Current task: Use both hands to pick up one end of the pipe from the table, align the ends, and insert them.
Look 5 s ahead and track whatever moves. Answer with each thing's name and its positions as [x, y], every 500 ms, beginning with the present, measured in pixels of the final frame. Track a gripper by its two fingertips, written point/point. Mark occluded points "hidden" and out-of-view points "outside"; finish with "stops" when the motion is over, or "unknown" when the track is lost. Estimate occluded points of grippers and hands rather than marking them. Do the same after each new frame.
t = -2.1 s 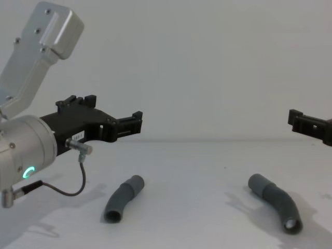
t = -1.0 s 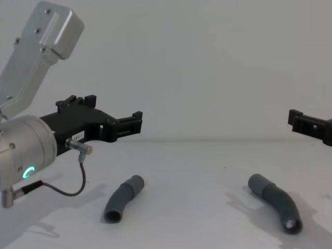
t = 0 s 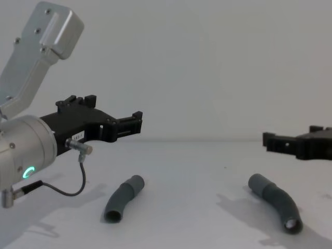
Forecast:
gray hose with open socket: [277, 201] [277, 201] [277, 201] [279, 201] [283, 201] [280, 194] [273, 175] [264, 157] [255, 148] [247, 145] [241, 144]
robot's right gripper: [265, 137]/[310, 129] [253, 168]/[293, 156] [263, 191]/[301, 176] [266, 197]/[301, 186] [270, 198]/[287, 192] [268, 194]/[277, 190] [259, 171]/[268, 167] [248, 152]/[255, 146] [238, 147]/[242, 138] [231, 146]/[233, 136] [227, 146]/[226, 134]

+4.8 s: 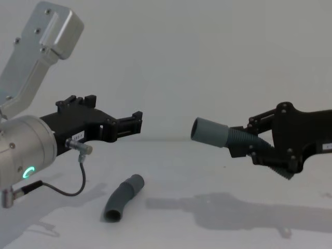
gray hose with open socket: [243, 144] [239, 144] [239, 142] [244, 140] [250, 142] [253, 144] stops
robot's left gripper: [95, 99]/[139, 116] [95, 99]/[139, 116] [95, 99]/[139, 116] [95, 99]/[139, 116] [95, 99]/[139, 116] [83, 80]/[129, 93] [72, 85]/[118, 91] [85, 107]/[129, 112] [102, 136]/[144, 145] [111, 150]/[153, 160] [126, 154]/[166, 164]
robot's right gripper: [229, 147]/[229, 135] [226, 147]/[222, 134] [231, 150]/[226, 137] [238, 146]/[232, 134] [245, 150]/[239, 138] [248, 152]/[242, 140] stops

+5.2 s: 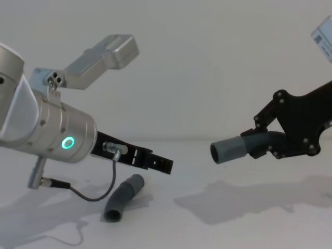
gray hose with white connector: [124, 198] [124, 198] [124, 198] [124, 198] [124, 198] [124, 198] [124, 198] [125, 199] [127, 199] [134, 192] [142, 184]
robot's left gripper: [129, 157]/[169, 168] [123, 160]/[163, 172] [110, 167]/[152, 180] [103, 172]/[146, 185] [101, 180]/[144, 193] [99, 186]/[142, 198] [107, 190]/[140, 200] [116, 194]/[141, 201] [123, 194]/[141, 199] [130, 191]/[144, 195] [137, 186]/[151, 190]

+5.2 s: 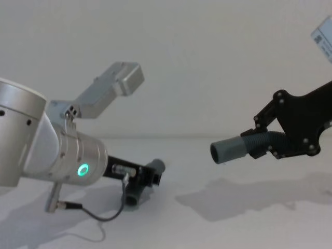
gray hose with white connector: [145, 181] [157, 140] [165, 113] [166, 99] [157, 103] [150, 120] [143, 143] [134, 158] [138, 164] [144, 168] [151, 168]
robot's left gripper: [144, 172]/[157, 176] [159, 134]/[171, 138] [171, 106]/[181, 112] [173, 94]/[180, 101] [165, 100]/[170, 108] [160, 118]/[164, 126] [154, 139]/[157, 147] [145, 153]/[148, 161] [148, 161]/[151, 169] [155, 165]/[158, 174] [162, 166]/[166, 175]

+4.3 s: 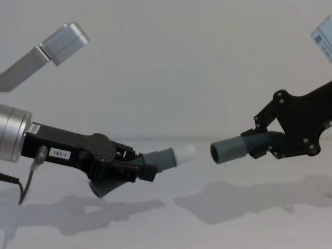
gray hose with white connector: [141, 168] [148, 168] [156, 168] [162, 168] [163, 169] [165, 170] [164, 170] [162, 170] [160, 170] [161, 172] [164, 172]
robot's left gripper: [152, 163]/[155, 172] [159, 166]/[162, 175] [166, 165]/[170, 174] [169, 164]/[173, 172] [170, 165]/[174, 173] [172, 166]/[176, 174] [172, 166]/[176, 174] [169, 164]/[173, 172] [167, 167]/[172, 175] [168, 168]/[173, 177] [171, 168]/[175, 176]

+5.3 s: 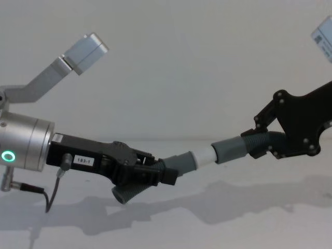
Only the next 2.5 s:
gray hose with white connector: [164, 172] [167, 174] [171, 174] [174, 174] [178, 172] [181, 171]
robot's left gripper: [171, 168]/[176, 176] [173, 169]/[178, 177] [179, 170]/[183, 178] [180, 170]/[184, 178] [184, 169]/[189, 176] [187, 167]/[192, 174]

